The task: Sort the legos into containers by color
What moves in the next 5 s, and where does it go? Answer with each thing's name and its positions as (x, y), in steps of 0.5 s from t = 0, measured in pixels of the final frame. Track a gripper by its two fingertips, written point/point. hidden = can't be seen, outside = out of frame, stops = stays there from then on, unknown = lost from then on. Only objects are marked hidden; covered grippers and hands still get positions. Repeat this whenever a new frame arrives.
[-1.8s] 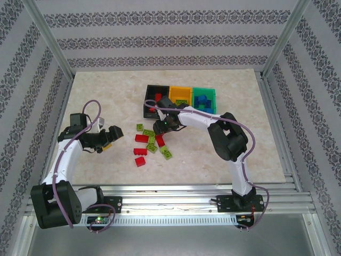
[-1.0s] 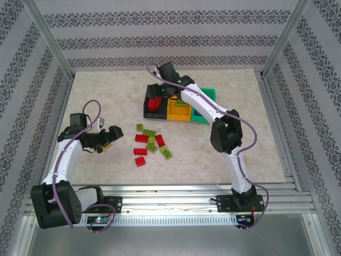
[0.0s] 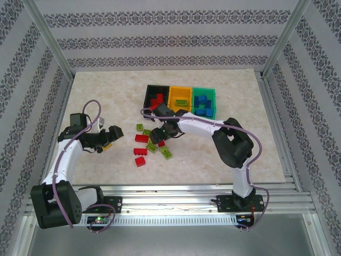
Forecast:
black bin: (157, 102) (157, 102) (157, 102) (157, 104) (157, 113) (158, 123) stops
yellow bin: (180, 103) (180, 103) (180, 103) (180, 105) (180, 111) (181, 117) stops
green bin: (204, 105) (204, 105) (204, 105) (204, 106) (204, 109) (204, 112) stops
long red lego brick: (154, 107) (154, 107) (154, 107) (154, 109) (155, 119) (155, 129) stops
long red lego brick: (160, 140) (160, 128) (159, 116) (160, 108) (161, 116) (163, 124) stops
long red lego brick: (142, 138) (142, 138) (142, 138) (141, 139) (140, 142) (139, 145) (139, 146) (139, 146) hidden hidden (139, 146)
long green lego brick: (149, 133) (149, 133) (149, 133) (149, 134) (151, 141) (152, 147) stops
small green lego brick: (151, 140) (151, 140) (151, 140) (152, 141) (153, 147) (155, 153) stops
green lego brick: (152, 148) (152, 148) (152, 148) (152, 149) (153, 154) (154, 160) stops
robot's left gripper: (112, 144)/(123, 135) (112, 144)/(123, 135) (112, 144)/(123, 135) (112, 144)/(123, 135) (112, 144)/(123, 135) (112, 144)/(123, 135) (112, 144)/(124, 136) (125, 160)/(139, 155) (129, 166)/(145, 163) (134, 162)/(145, 162) (138, 151)/(146, 150)
robot's right gripper: (155, 139)/(165, 135) (158, 143)/(167, 139) (159, 139)/(164, 137) (159, 101)/(165, 100) (158, 107)/(167, 106) (162, 125)/(171, 123) (164, 126)/(174, 124) (176, 132)/(186, 130) (178, 132)/(189, 131) (185, 133)/(195, 131) (186, 133)/(197, 132)

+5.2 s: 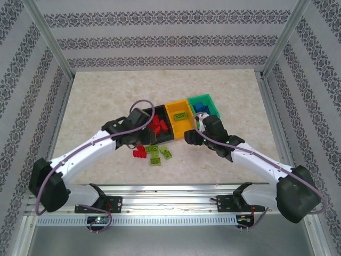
long red lego brick: (140, 154) (140, 154) (140, 154) (140, 154) hidden hidden (139, 155) (144, 132) (156, 129) (162, 134) (163, 134)
long green lego brick: (152, 149) (152, 149) (152, 149) (152, 149) hidden hidden (158, 149) stops
robot's left gripper: (144, 139)/(152, 138) (150, 120)/(162, 119) (133, 126)/(148, 123) (106, 140)/(122, 134) (104, 148)/(118, 141) (103, 146)/(117, 139) (103, 146)/(117, 139) (103, 146)/(117, 139) (103, 146)/(118, 139) (105, 147)/(119, 140) (113, 151)/(126, 143)
robot's right gripper: (186, 134)/(197, 132) (193, 144)/(203, 142) (189, 150)/(199, 148) (155, 156)/(164, 150) (136, 157)/(143, 147) (137, 161)/(143, 152) (139, 160)/(142, 156) (138, 144)/(141, 140) (151, 124)/(159, 119) (166, 137)/(174, 132) (191, 142)/(201, 140)

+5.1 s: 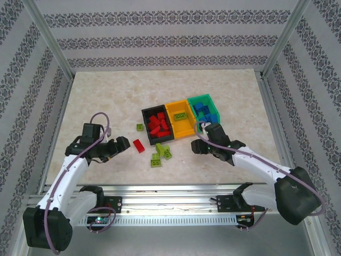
black bin: (158, 125) (158, 125) (158, 125) (158, 125) (158, 125) (158, 125) (158, 125) (152, 114) (149, 109) stops
yellow bin: (181, 118) (181, 118) (181, 118) (181, 118) (181, 118) (181, 118) (181, 118) (175, 108) (172, 104) stops
green bin: (204, 113) (204, 113) (204, 113) (204, 113) (204, 113) (204, 113) (204, 113) (197, 103) (194, 99) stops
long red lego brick: (156, 131) (156, 131) (156, 131) (156, 131) (156, 131) (156, 131) (156, 131) (150, 120) (148, 115) stops
long red lego brick: (165, 125) (165, 125) (165, 125) (165, 125) (165, 125) (165, 125) (165, 125) (159, 114) (156, 110) stops
square red lego brick: (160, 116) (160, 116) (160, 116) (160, 116) (160, 116) (160, 116) (160, 116) (155, 106) (153, 101) stops
long red lego brick: (163, 134) (163, 134) (163, 134) (163, 134) (163, 134) (163, 134) (163, 134) (156, 122) (154, 118) stops
long red lego brick: (139, 146) (139, 146) (139, 146) (139, 146) (144, 138) (150, 128) (156, 118) (150, 108) (148, 104) stops
robot's left gripper: (116, 153)/(129, 146) (126, 149)/(139, 143) (132, 145)/(145, 141) (136, 144)/(141, 142) (139, 125)/(143, 123) (150, 117)/(160, 113) (133, 126)/(145, 122) (114, 143)/(128, 138) (105, 144)/(119, 138) stops
robot's right gripper: (194, 144)/(203, 143) (198, 143)/(208, 142) (199, 143)/(209, 142) (199, 142)/(209, 141) (199, 142)/(209, 141) (197, 144)/(207, 143) (182, 144)/(190, 143) (164, 125)/(172, 124) (158, 135)/(166, 132) (161, 146)/(170, 142) (160, 147)/(168, 143)

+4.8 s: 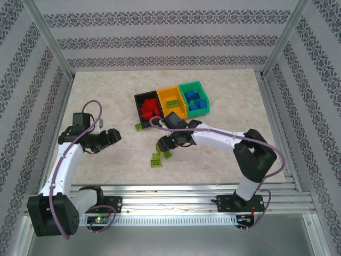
long green lego brick: (159, 149) (159, 151) (159, 153) (158, 153) (163, 134) (168, 116) (171, 105) stops
robot's left gripper: (107, 145)/(119, 138) (107, 144)/(119, 137) (107, 144)/(119, 137) (107, 144)/(119, 137) (107, 143)/(119, 137) (107, 144)/(119, 137) (108, 144)/(119, 137) (108, 144)/(120, 137) (110, 144)/(121, 137) (113, 147)/(125, 141) (125, 136)/(138, 133)
robot's right gripper: (161, 146)/(170, 142) (155, 150)/(164, 145) (152, 155)/(160, 149) (153, 153)/(161, 148) (155, 152)/(159, 149) (158, 133)/(163, 131) (170, 92)/(177, 92) (171, 117)/(178, 116) (187, 134)/(195, 132) (203, 140)/(212, 139) (202, 139)/(212, 138)

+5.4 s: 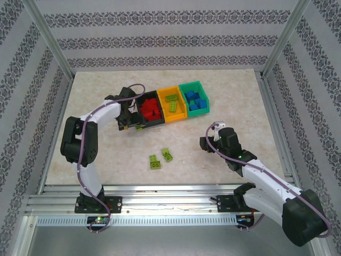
small green lego brick: (139, 127) (139, 125) (139, 125) hidden hidden (172, 109) stops
robot's left gripper: (128, 128)/(142, 125) (132, 126)/(144, 124) (132, 129)/(141, 128) (134, 131)/(140, 130) (154, 110)/(160, 109) (168, 103)/(176, 103) (149, 112)/(160, 112) (118, 132)/(129, 130) (112, 143)/(124, 142) stops
robot's right gripper: (202, 138)/(212, 137) (202, 138)/(212, 137) (202, 138)/(212, 137) (202, 138)/(212, 137) (202, 138)/(212, 137) (202, 138)/(212, 137) (201, 140)/(211, 139) (182, 152)/(191, 149) (166, 156)/(174, 152) (165, 160)/(172, 156) (167, 154)/(172, 151)

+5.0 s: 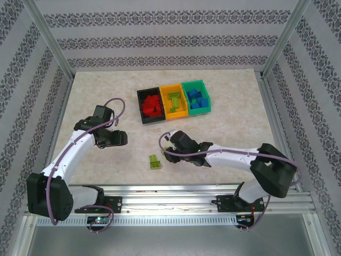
green lego brick: (169, 152) (174, 146) hidden (168, 101) stops
robot's right gripper: (167, 153)/(172, 151) (177, 136)/(182, 135) (174, 106)/(180, 106) (171, 109)/(180, 109) (171, 132)/(180, 130) (165, 139)/(174, 135) (166, 146)/(175, 141) (162, 152)/(171, 147) (161, 154)/(169, 149) stops

